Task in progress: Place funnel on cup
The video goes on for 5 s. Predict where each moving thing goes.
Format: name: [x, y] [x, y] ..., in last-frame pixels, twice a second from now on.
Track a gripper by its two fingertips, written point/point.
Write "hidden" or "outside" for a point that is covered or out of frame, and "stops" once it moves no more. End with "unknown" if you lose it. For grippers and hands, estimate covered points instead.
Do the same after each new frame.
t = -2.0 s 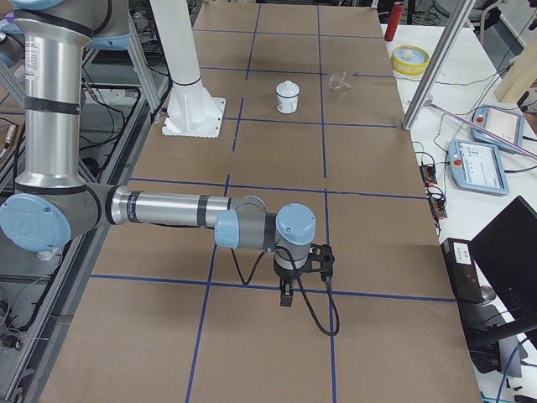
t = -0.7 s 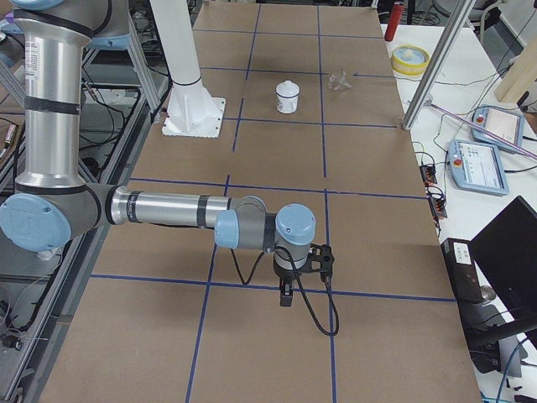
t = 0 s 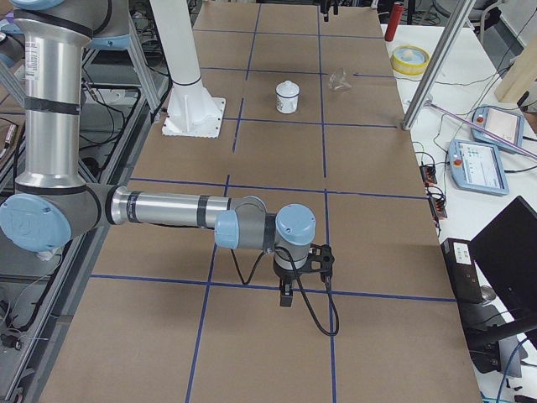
white cup lid: [288, 87] [288, 87] [288, 87] [288, 87] [288, 87] [288, 87] [288, 86] [288, 84] [292, 73] [295, 70] [298, 77]
robot's left gripper: [328, 28]/[321, 34] [313, 47]/[308, 54] [302, 61]/[299, 69] [291, 72]/[290, 83] [286, 78]/[284, 90] [285, 83]/[284, 91] [285, 85]/[285, 90] [286, 81]/[285, 85] [291, 66]/[290, 70] [292, 66]/[291, 69] [296, 73]/[295, 77]

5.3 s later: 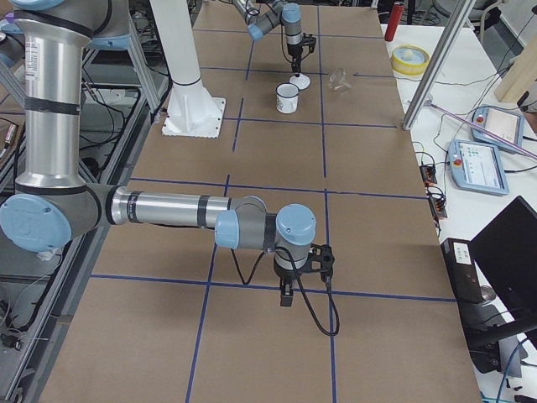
clear funnel: [339, 81] [339, 81] [339, 81] [339, 81] [339, 81] [344, 74] [349, 67] [340, 60] [325, 53] [309, 51] [288, 71]
robot's left gripper: [297, 75]/[296, 80] [301, 66]/[300, 76] [312, 67]/[317, 74] [327, 77]/[337, 78] [334, 82]/[346, 82] [338, 83]/[346, 83] [352, 68]/[353, 67] [347, 45]/[348, 45] [330, 39]/[330, 39] [301, 61]/[301, 61] [287, 78]/[287, 78]

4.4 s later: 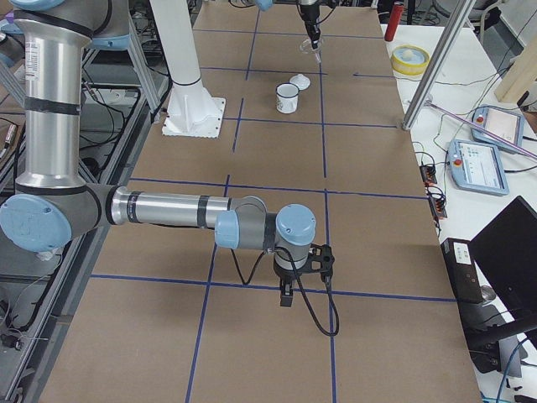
clear funnel: [312, 48] [291, 68] [287, 76] [286, 82] [285, 87] stops
robot's left gripper: [305, 58]/[305, 58] [288, 76]/[288, 77] [285, 83]/[285, 83] [282, 85]/[282, 88] [282, 74]/[283, 86] [304, 57]/[304, 66] [329, 23]/[326, 31] [327, 1]/[323, 8] outside/[304, 2] outside/[299, 1] outside

